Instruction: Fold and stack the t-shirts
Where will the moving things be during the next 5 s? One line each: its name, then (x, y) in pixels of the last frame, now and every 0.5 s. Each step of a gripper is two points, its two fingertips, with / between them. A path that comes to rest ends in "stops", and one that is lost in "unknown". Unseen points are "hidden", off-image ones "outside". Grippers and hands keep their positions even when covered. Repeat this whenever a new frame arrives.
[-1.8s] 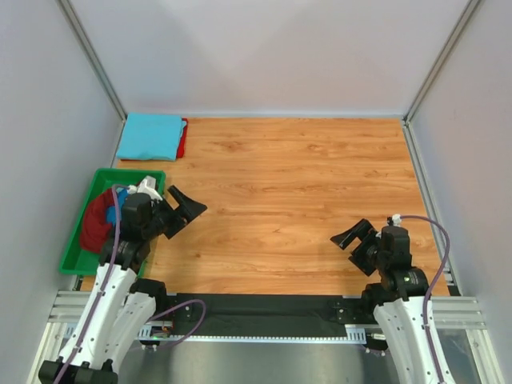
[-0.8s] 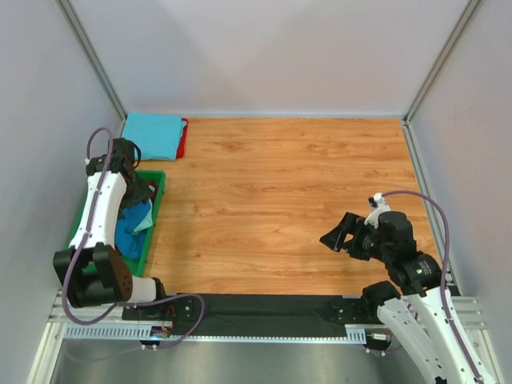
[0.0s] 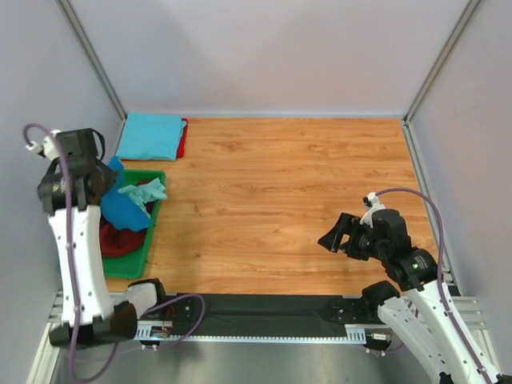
blue t-shirt: (122, 202) (186, 218) (238, 232) (238, 232) (238, 232) (242, 222) (261, 209) (268, 216) stops
crumpled mint t-shirt: (144, 194) (140, 204) (138, 211) stops
robot's left gripper: (105, 181)/(105, 181) (147, 159)/(147, 159) (196, 212)/(210, 208) (190, 241)/(212, 237) (197, 251)/(200, 249) (200, 241)/(200, 241) (172, 211)/(189, 205) (190, 233)/(202, 228) (197, 230)/(211, 225) (192, 258)/(198, 254) (191, 257)/(199, 252)
robot's right gripper: (319, 241)/(339, 246) (318, 239)/(339, 245) (297, 237)/(320, 242) (258, 206)/(280, 207) (228, 227)/(246, 224) (241, 216)/(241, 216) (312, 196)/(338, 200) (338, 230)/(349, 234) (336, 196)/(348, 201) (329, 190)/(337, 194) (331, 193)/(341, 197)

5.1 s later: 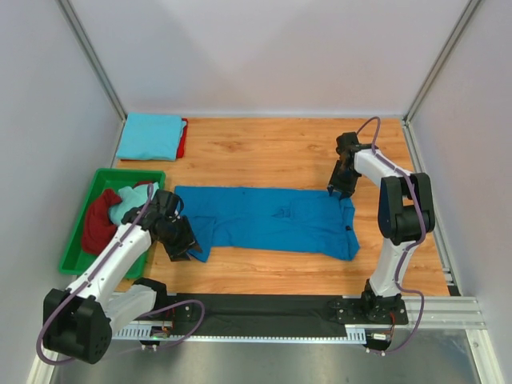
blue t-shirt: (268, 220) (268, 220) (268, 220) (272, 215) (294, 185) (307, 156) (305, 212) (298, 224) (292, 207) (289, 203) (286, 199)
robot's left gripper: (190, 258)/(201, 251) (198, 254)/(202, 252) (195, 267)/(208, 258) (204, 257)/(204, 257) (192, 152)/(192, 152) (163, 131)/(163, 131) (128, 134)/(128, 134) (202, 122)/(202, 122) (224, 139)/(224, 139) (222, 123)/(222, 123) (218, 125)/(218, 125)
robot's right gripper: (332, 195)/(340, 198) (338, 196)/(338, 196) (339, 195)/(339, 195) (341, 193)/(341, 193) (391, 121)/(391, 121) (488, 124)/(488, 124) outside (405, 115)/(405, 115) (382, 127)/(382, 127) (379, 129)/(379, 129) (379, 145)/(379, 145)

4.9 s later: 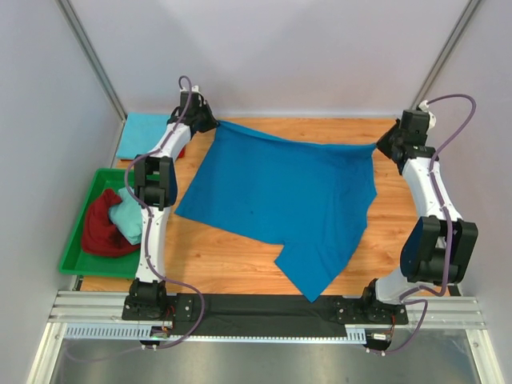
blue t-shirt: (286, 198) (285, 204) (283, 208) (283, 210) (283, 210) (283, 210) (285, 210) (292, 203) stops
robot's left gripper: (218, 125)/(218, 125) (216, 130)/(216, 130) (212, 141)/(212, 141) (209, 149)/(209, 149) (198, 165)/(205, 162) (207, 150)/(214, 148) (217, 189)/(223, 188) (227, 203)/(235, 201) (199, 169)/(202, 168) (199, 174)/(205, 172) (204, 177)/(205, 177)
robot's right gripper: (380, 144)/(380, 144) (377, 164)/(377, 164) (371, 189)/(371, 189) (366, 204)/(366, 204) (359, 208)/(370, 220) (364, 183)/(377, 196) (367, 188)/(371, 191) (360, 152)/(371, 160) (360, 170)/(364, 174) (353, 189)/(362, 197) (358, 194)/(367, 202)

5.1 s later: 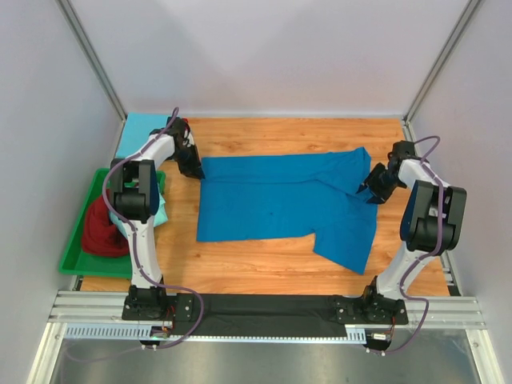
robot's left gripper: (202, 178)/(204, 177) (200, 170)/(207, 167) (221, 156)/(224, 154) (220, 157)/(223, 156) (216, 163)/(218, 162) (213, 166)/(223, 160) (229, 157)/(239, 156) (222, 184)/(231, 184) (222, 183)/(231, 183) (225, 183)/(232, 183) (226, 186)/(233, 186)
robot's right gripper: (358, 193)/(367, 201) (354, 154)/(366, 163) (357, 147)/(366, 153) (359, 146)/(366, 150) (367, 150)/(367, 150) (374, 153)/(386, 162) (337, 155)/(345, 160) (330, 168)/(338, 175) (333, 171)/(335, 173) (333, 181)/(333, 181) (319, 191)/(331, 206)

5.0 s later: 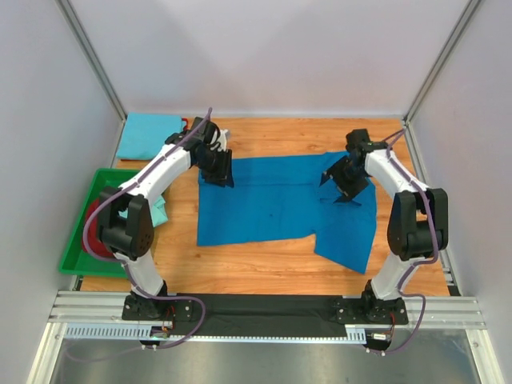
blue t-shirt: (294, 203) (294, 203) (294, 203) (294, 203) (294, 203) (295, 203) (296, 200) (294, 190) stops
robot's left gripper: (226, 186)/(233, 185) (222, 170)/(227, 169) (213, 177)/(218, 175) (210, 167)/(216, 164) (211, 167)/(216, 164) (211, 167)/(216, 164) (211, 164)/(215, 161) (207, 152)/(217, 146) (197, 154)/(207, 150) (193, 230)/(203, 225) (194, 229)/(203, 223)
robot's right gripper: (322, 186)/(335, 201) (350, 157)/(350, 157) (362, 158)/(363, 159) (364, 149)/(373, 157) (359, 148)/(366, 153) (360, 152)/(365, 154) (369, 153)/(369, 153) (365, 138)/(368, 140) (370, 150)/(381, 160) (345, 219)/(357, 229) (343, 222)/(357, 234)

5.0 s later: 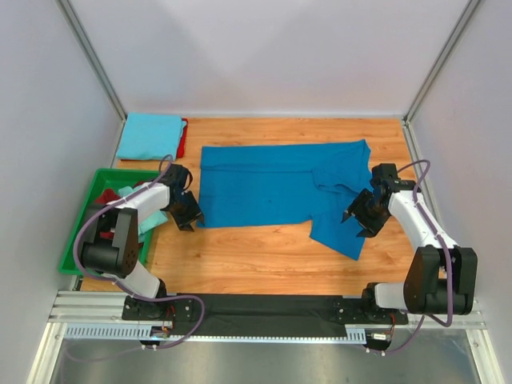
blue t-shirt: (294, 190) (294, 190) (294, 191) (294, 192) (294, 196) (292, 191) (290, 180) stops
robot's left gripper: (194, 229)/(203, 224) (198, 224)/(198, 224) (199, 221)/(199, 221) (199, 217)/(199, 217) (195, 227)/(195, 227) (197, 208)/(197, 208) (198, 180)/(198, 180) (198, 181)/(198, 181) (199, 178)/(199, 178) (185, 175)/(199, 168) (217, 182)/(223, 180)
robot's right gripper: (343, 222)/(357, 234) (351, 229)/(361, 241) (354, 242)/(361, 251) (353, 248)/(354, 250) (360, 254)/(360, 254) (372, 207)/(372, 207) (365, 173)/(365, 173) (359, 166)/(359, 166) (354, 164)/(355, 165) (358, 158)/(365, 164) (309, 175)/(312, 177)

